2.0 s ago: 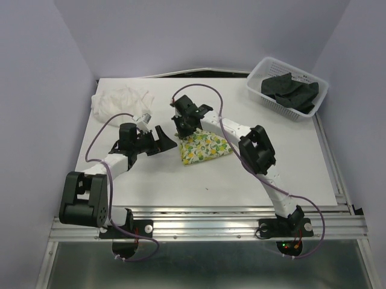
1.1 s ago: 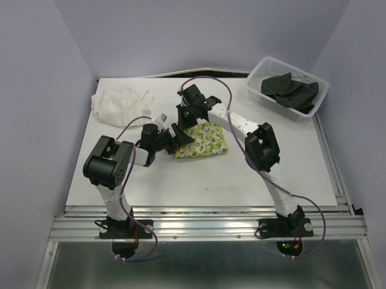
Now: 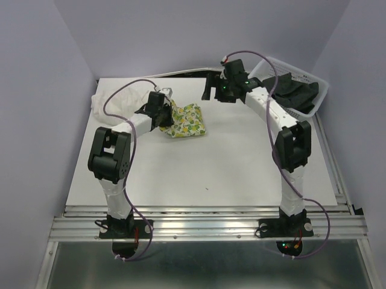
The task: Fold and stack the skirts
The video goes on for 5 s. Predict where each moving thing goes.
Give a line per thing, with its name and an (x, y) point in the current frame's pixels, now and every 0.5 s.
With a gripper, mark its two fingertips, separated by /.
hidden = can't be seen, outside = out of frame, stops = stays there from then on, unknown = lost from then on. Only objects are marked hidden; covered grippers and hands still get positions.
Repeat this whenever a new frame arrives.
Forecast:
lemon-print skirt: (184, 120) (160, 102) (144, 94) (125, 92) (121, 95) (118, 94) stops
dark dotted skirt: (290, 93) (290, 93) (290, 93) (290, 93) (290, 93) (290, 93) (290, 93) (290, 93) (289, 92) (287, 86) (285, 71)
robot's left gripper: (172, 122)/(172, 122) (152, 98)/(152, 98) (137, 89)/(137, 89) (114, 92)/(114, 92) (103, 101)/(116, 101) (78, 74)/(99, 75) (91, 86)/(113, 90) (114, 97)/(136, 106) (116, 105)/(137, 113) (116, 107)/(138, 113) (122, 101)/(143, 106)
robot's right gripper: (201, 99)/(218, 101) (208, 112)/(225, 112) (209, 114)/(226, 115) (210, 117)/(227, 117) (211, 117)/(228, 117) (213, 119)/(229, 118) (237, 109)/(255, 107) (281, 95)/(301, 98) (289, 92)/(307, 98) (290, 94)/(290, 94) (295, 45)/(295, 45)

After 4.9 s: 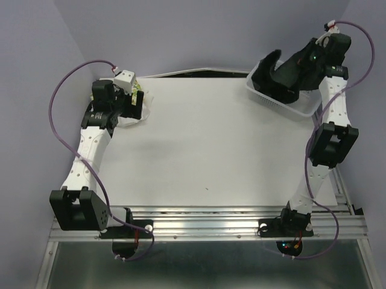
dark dotted skirt: (287, 75) (278, 59) (232, 108) (217, 158) (224, 162) (226, 161) (216, 144) (211, 131) (221, 141) stops
robot's left gripper: (121, 102)/(142, 108) (123, 93)/(143, 97) (128, 94)/(146, 100) (148, 118)/(161, 130) (177, 141)/(188, 148) (202, 141)/(207, 142) (206, 125)/(206, 125) (215, 106)/(215, 106) (221, 155)/(222, 173) (215, 141)/(220, 157) (228, 157)/(225, 173)
robot's right gripper: (294, 55)/(294, 55) (288, 19)/(288, 19) (241, 56)/(241, 56) (240, 150)/(240, 150) (254, 164)/(254, 164) (250, 154)/(258, 143) (239, 129)/(248, 126) (260, 95)/(270, 95) (260, 113)/(268, 110) (264, 144)/(270, 138) (267, 154)/(270, 151)

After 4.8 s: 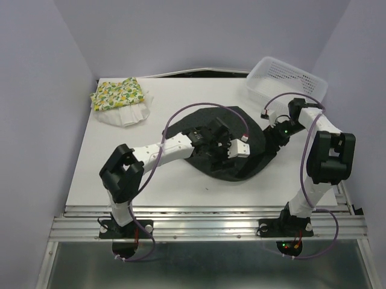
dark dotted skirt: (222, 142) (222, 143) (217, 138) (211, 133) (211, 135) (212, 133) (211, 133) (207, 136) (203, 140) (200, 142) (199, 142)
robot's left gripper: (225, 153)/(225, 170) (229, 169)/(227, 173) (209, 150)/(209, 150) (202, 162)/(202, 162) (197, 145)/(196, 166) (204, 172)/(203, 188) (215, 172)/(214, 188) (218, 173)/(218, 173) (179, 156)/(179, 156) (173, 157)/(173, 157) (174, 154)/(174, 155)
robot's right gripper: (266, 153)/(271, 148) (268, 152)/(269, 151) (265, 137)/(265, 137) (249, 139)/(249, 139) (251, 122)/(251, 122) (252, 120)/(252, 120) (252, 119)/(252, 119) (252, 122)/(252, 122) (253, 121)/(264, 123) (255, 159)/(260, 142) (234, 171)/(229, 153)

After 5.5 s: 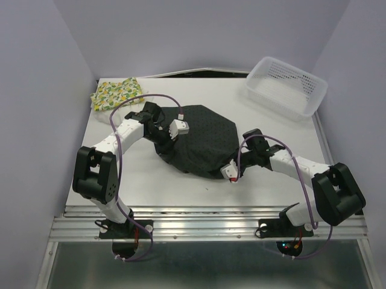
dark dotted skirt: (198, 141) (207, 121) (208, 105) (203, 111) (198, 62) (194, 93) (199, 122) (205, 133) (203, 137) (197, 142) (196, 144)
robot's left gripper: (174, 154)/(174, 154) (164, 108)/(164, 109) (156, 83)/(157, 84) (158, 84)/(159, 85) (156, 35)/(157, 35) (157, 96)/(158, 97) (167, 143)/(168, 146) (170, 138)/(174, 149) (174, 144)/(177, 147) (174, 125)/(177, 127) (167, 120)/(172, 124)
robot's right gripper: (222, 163)/(222, 162) (241, 97)/(241, 97) (255, 68)/(255, 68) (245, 74)/(245, 74) (243, 25)/(243, 25) (235, 82)/(235, 82) (241, 146)/(242, 131) (242, 120)/(249, 104) (235, 130)/(240, 124) (223, 170)/(224, 162) (243, 138)/(248, 134)

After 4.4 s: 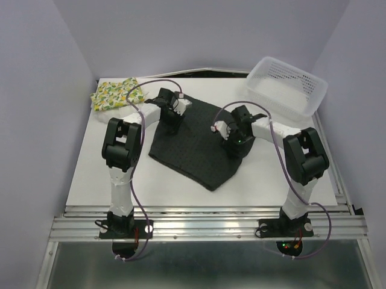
dark dotted skirt: (198, 141) (196, 144) (194, 146) (198, 148) (207, 158) (207, 158) (208, 157) (209, 155) (209, 148) (202, 136) (198, 148)
robot's left gripper: (173, 131)/(177, 134) (168, 120)/(173, 123) (166, 138)/(170, 142) (179, 147)/(182, 150) (189, 150)/(192, 155) (179, 102)/(184, 108) (175, 110)/(180, 115) (176, 118)/(176, 119) (174, 110)/(174, 110) (165, 105)/(165, 105) (163, 160)/(163, 160)
robot's right gripper: (230, 159)/(232, 152) (237, 136)/(242, 131) (232, 142)/(237, 138) (229, 153)/(233, 147) (238, 161)/(241, 154) (235, 107)/(241, 99) (234, 111)/(238, 104) (236, 109)/(236, 109) (236, 98)/(236, 98) (241, 91)/(241, 91) (236, 156)/(236, 156)

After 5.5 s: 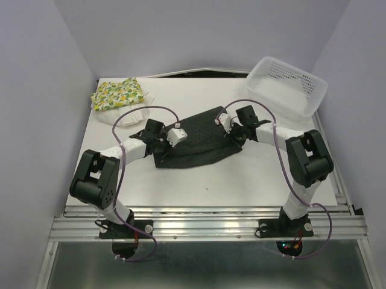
dark dotted skirt: (198, 141) (197, 136) (194, 135) (188, 132) stops
robot's left gripper: (167, 154)/(167, 154) (173, 149)/(179, 158) (172, 151)/(177, 157) (172, 161)/(172, 161) (192, 150)/(195, 153) (185, 156)/(190, 160) (183, 156)/(188, 160) (184, 160)/(188, 164) (185, 158)/(185, 158) (192, 158)/(192, 158) (198, 168)/(198, 168)
robot's right gripper: (234, 141)/(234, 141) (233, 117)/(242, 109) (228, 137)/(231, 137) (224, 133)/(225, 132) (228, 113)/(233, 114) (202, 146)/(204, 148) (194, 163)/(194, 164) stops

